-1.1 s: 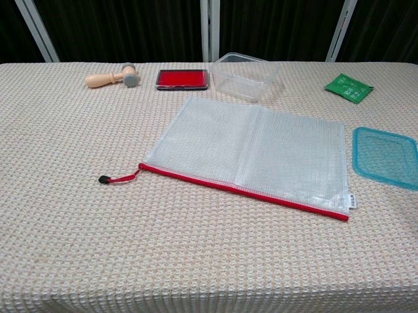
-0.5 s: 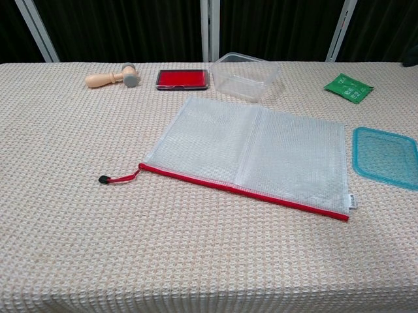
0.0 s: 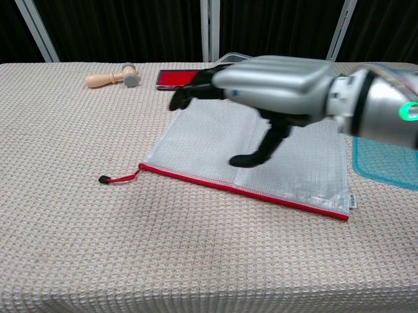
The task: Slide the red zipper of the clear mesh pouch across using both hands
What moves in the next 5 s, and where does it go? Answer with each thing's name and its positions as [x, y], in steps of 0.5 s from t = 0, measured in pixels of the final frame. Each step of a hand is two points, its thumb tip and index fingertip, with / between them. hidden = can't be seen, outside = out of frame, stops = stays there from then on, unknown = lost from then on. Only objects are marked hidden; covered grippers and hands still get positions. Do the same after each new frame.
clear mesh pouch with red zipper: [257, 153] [257, 153] [257, 153] [257, 153] [257, 153] [255, 154] [246, 155] [241, 155] [239, 155] stops
left robot hand: outside outside outside outside outside outside [60, 148]/[86, 102] [103, 149]/[135, 100] [117, 142]/[147, 93] [117, 136]/[148, 90] [119, 130]/[150, 98]
right robot hand: [231, 161]/[172, 108] [142, 179]/[114, 162] [133, 182]/[119, 174] [129, 179]/[122, 174] [122, 167]/[119, 165] [110, 140]/[106, 138] [96, 116]/[91, 113] [93, 105]/[88, 102] [94, 101]/[88, 96] [95, 96]/[89, 92] [103, 103]/[96, 100]

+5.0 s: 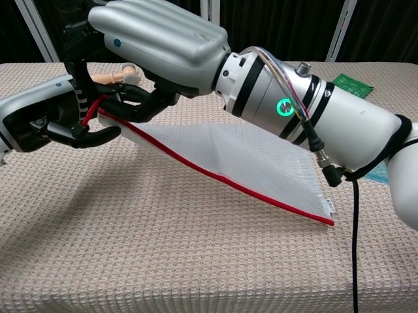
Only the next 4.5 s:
clear mesh pouch with red zipper: [236, 155] [225, 153] [221, 150] [202, 151] [186, 146] [172, 134] [164, 125] [174, 129] [195, 142] [195, 142]
left robot hand: [119, 130]/[150, 98] [107, 127]/[144, 99] [99, 114]/[139, 90] [88, 100]/[120, 80] [80, 87]/[112, 69] [67, 82]/[93, 67] [56, 82]/[81, 68] [58, 101]/[79, 79] [65, 128]/[80, 94] outside
right robot hand: [103, 103]/[96, 100] [121, 118]/[114, 117] [125, 124]/[120, 121] [148, 128]/[141, 125] [175, 147]/[169, 144] [229, 169]/[223, 165] [279, 179]/[273, 175] [311, 186]/[290, 154] [325, 194]/[281, 118] outside

